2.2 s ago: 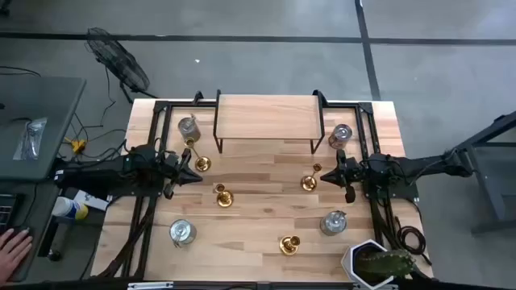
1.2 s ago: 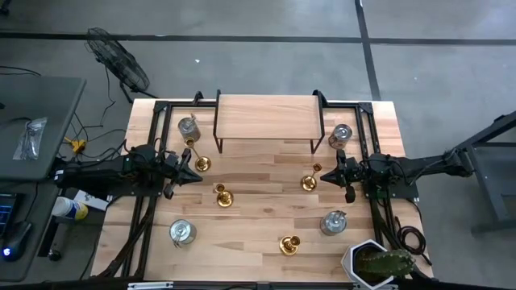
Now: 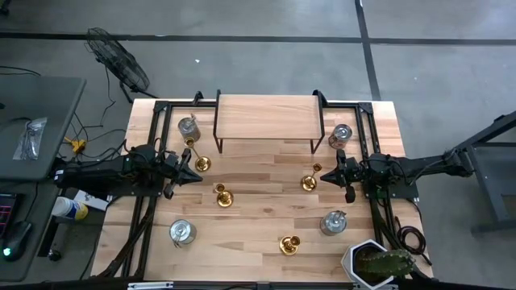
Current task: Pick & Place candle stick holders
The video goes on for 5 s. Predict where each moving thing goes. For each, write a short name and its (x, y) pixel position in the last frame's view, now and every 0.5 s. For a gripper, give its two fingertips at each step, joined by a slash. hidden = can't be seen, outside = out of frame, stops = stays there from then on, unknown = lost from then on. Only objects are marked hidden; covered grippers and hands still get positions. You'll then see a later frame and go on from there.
robot's right gripper: (320, 178)/(320, 178) (320, 178)/(320, 178) (320, 178)/(320, 178) (320, 178)/(320, 178) (320, 177)/(320, 177) (318, 177)/(318, 170) (315, 178)/(315, 169) (311, 178)/(311, 169) (310, 175)/(310, 171) (309, 173)/(309, 172) (306, 168)/(306, 168)

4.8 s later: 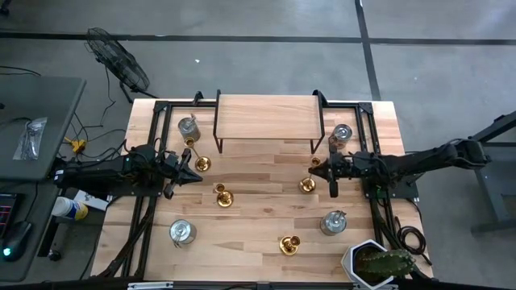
gold candlestick holder: (310, 175) (305, 168) (298, 143) (304, 109) (307, 90) stops
robot's right gripper: (308, 170)/(308, 170) (302, 163)/(302, 163) (296, 137)/(296, 136) (303, 102)/(303, 101) (306, 83)/(306, 83) (307, 80)/(308, 79) (309, 79)/(310, 79) (307, 80)/(308, 79) (307, 81)/(308, 80) (305, 85)/(310, 83) (304, 92)/(314, 86)

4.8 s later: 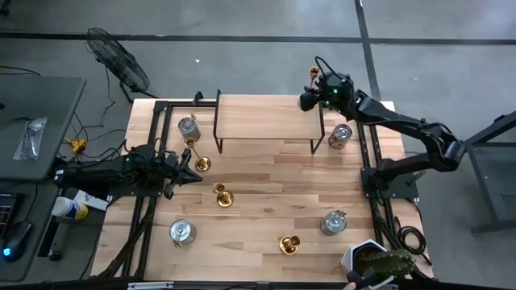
gold candlestick holder: (289, 245) (289, 245) (289, 245) (289, 245) (289, 245) (289, 245) (289, 245) (289, 245) (289, 245) (288, 242) (282, 216)
robot's right gripper: (304, 88)/(314, 83) (303, 105)/(313, 98) (305, 146)/(310, 135) (311, 192)/(308, 178) (308, 224)/(302, 211) (298, 247)/(290, 233) (292, 251)/(286, 239) (291, 252)/(289, 246) (289, 247)/(288, 245) (285, 243)/(285, 242) (278, 213)/(278, 212)

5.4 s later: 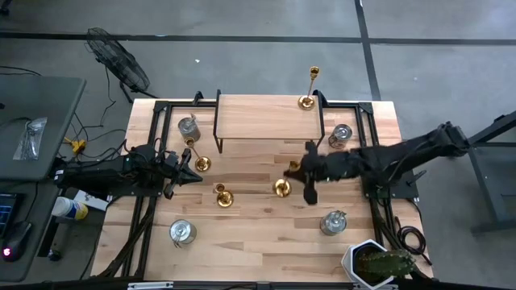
gold candlestick holder: (286, 180) (299, 142) (309, 117) (310, 112) stops
robot's right gripper: (284, 173)/(284, 173) (299, 129)/(299, 129) (306, 112)/(306, 111) (307, 105)/(307, 105) (308, 102)/(308, 102) (309, 103)/(309, 103) (309, 104)/(310, 103) (308, 104)/(310, 103) (305, 105)/(314, 99) (307, 111)/(318, 103) (313, 124)/(323, 115)

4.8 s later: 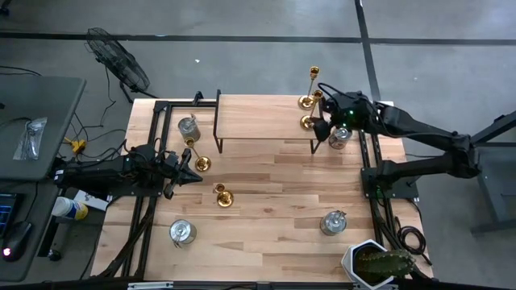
robot's right gripper: (310, 119)/(320, 110) (314, 136)/(323, 126) (312, 149)/(317, 137) (313, 157)/(316, 144) (316, 174)/(317, 161) (316, 182)/(316, 168) (316, 185)/(317, 172) stops

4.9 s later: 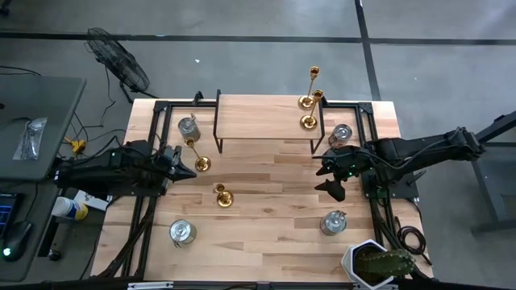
gold candlestick holder: (198, 155) (198, 155) (198, 155) (198, 155) (198, 155) (198, 155) (198, 155) (199, 155) (201, 147) (206, 138) (226, 126)
robot's left gripper: (196, 176)/(196, 176) (195, 175)/(195, 175) (196, 169)/(196, 172) (196, 163)/(196, 169) (195, 157)/(197, 163) (197, 152)/(201, 159) (200, 149)/(203, 155) (201, 152)/(201, 152) (200, 145)/(200, 145) (210, 132)/(210, 132) (230, 121)/(231, 121)
robot's right gripper: (315, 188)/(316, 175) (314, 185)/(315, 173) (314, 185)/(315, 173) (314, 185)/(315, 173) (314, 185)/(315, 173) (313, 184)/(315, 171) (313, 184)/(315, 171) (313, 183)/(315, 170) (312, 181)/(315, 168) (305, 170)/(309, 157) (301, 172)/(303, 158)

